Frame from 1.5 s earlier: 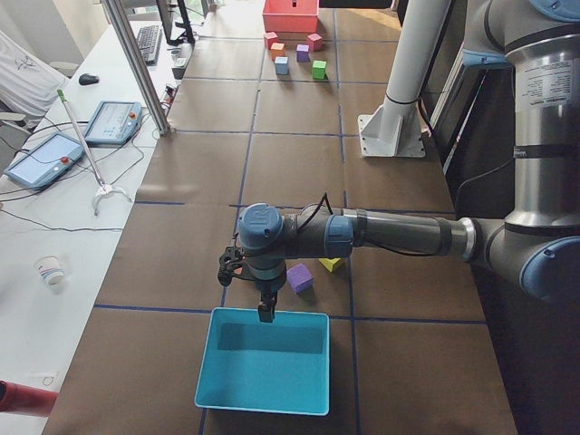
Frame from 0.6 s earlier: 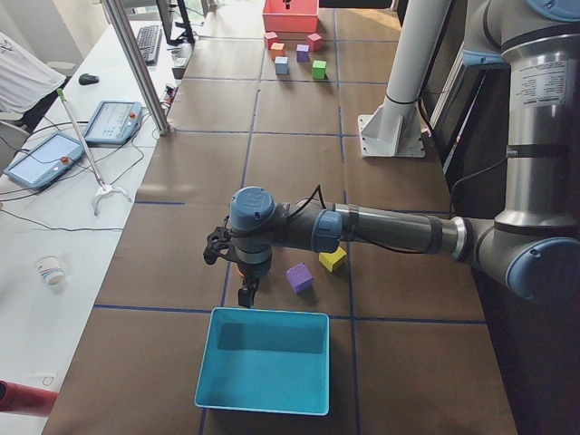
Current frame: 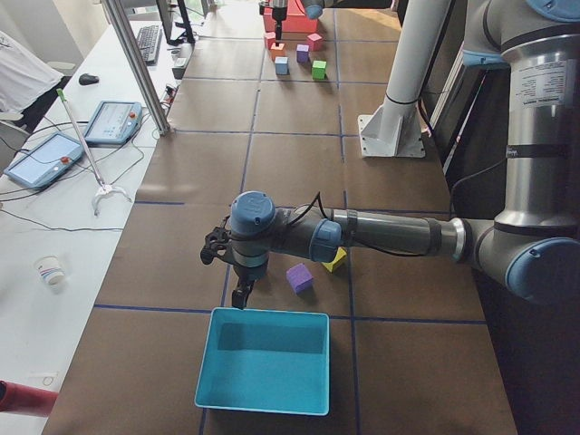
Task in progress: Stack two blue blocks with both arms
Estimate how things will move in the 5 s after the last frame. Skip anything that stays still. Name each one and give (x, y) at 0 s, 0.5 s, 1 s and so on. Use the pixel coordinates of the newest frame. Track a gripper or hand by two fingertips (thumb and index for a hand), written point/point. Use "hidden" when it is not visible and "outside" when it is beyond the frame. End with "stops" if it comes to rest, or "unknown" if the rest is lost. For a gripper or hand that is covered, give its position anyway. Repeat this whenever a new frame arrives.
light blue block: (282, 65) (282, 65) (282, 65) (282, 65) (281, 68) (276, 88) (270, 109) (275, 125) (277, 128) stops
left gripper: (237, 308)/(246, 296) (237, 308)/(246, 296) (237, 308)/(246, 296) (237, 308)/(246, 296) (237, 308)/(246, 296) (237, 308)/(246, 296) (237, 308)/(246, 296) (237, 308)/(246, 296) (237, 308)/(246, 296) (237, 299)/(245, 287) (235, 274)/(244, 263)
right gripper: (278, 41)/(278, 36) (279, 49)/(279, 44) (279, 56)/(280, 51) (280, 64)/(281, 58) (281, 72)/(282, 65) (276, 93)/(276, 86) (270, 113)/(271, 106) (273, 129)/(275, 121) (276, 131)/(278, 124) (277, 115)/(278, 109) (274, 69)/(276, 63)
hand on the left: outside outside outside outside outside outside (30, 17)/(43, 18) (52, 82)/(57, 89) (54, 91)/(59, 96) (57, 93)/(61, 98) (61, 84)/(65, 89)
hand on the right: outside outside outside outside outside outside (43, 13)/(56, 13) (59, 67)/(70, 72) (65, 71)/(72, 74) (69, 74)/(73, 76) outside

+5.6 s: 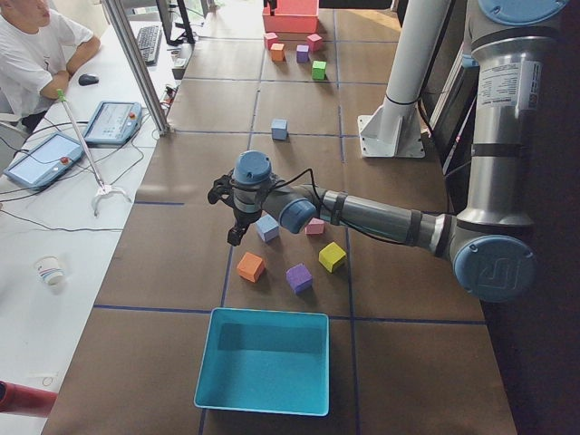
light blue block: (267, 227) (267, 227) (267, 228) (267, 228) (267, 228) (267, 229) (269, 213) (276, 171) (283, 130) (280, 120) (277, 114)
left gripper: (233, 245)/(243, 235) (248, 222)/(260, 213) (250, 223)/(264, 214) (251, 228)/(267, 218) (252, 232)/(270, 222) (253, 234)/(271, 224) (258, 217)/(273, 208) (269, 176)/(279, 168) (281, 136)/(284, 127) (278, 124)/(280, 117) (275, 118)/(277, 111)

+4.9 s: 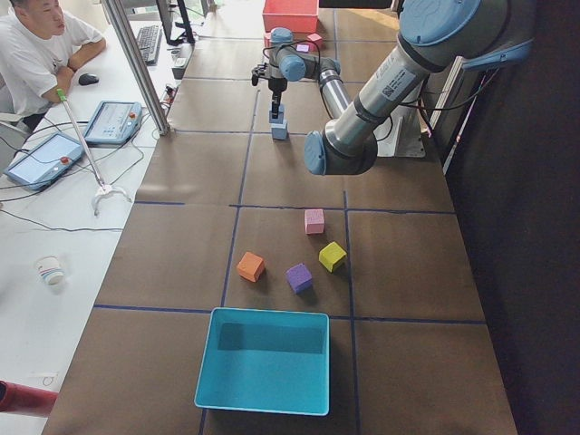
left gripper: (275, 118)/(276, 111) (276, 119)/(278, 112) (277, 120)/(279, 113) (275, 121)/(278, 114) (270, 123)/(273, 117) (259, 163)/(264, 155) (245, 234)/(250, 225) (264, 287)/(268, 275) (284, 327)/(287, 314) (288, 329)/(290, 316) (292, 331)/(294, 318)
hand on the left: (67, 67)/(73, 73) (67, 67)/(73, 73) (67, 67)/(73, 73) (67, 67)/(73, 73) (67, 67)/(73, 73) (66, 46)/(72, 50) (63, 8)/(70, 8) outside outside outside outside

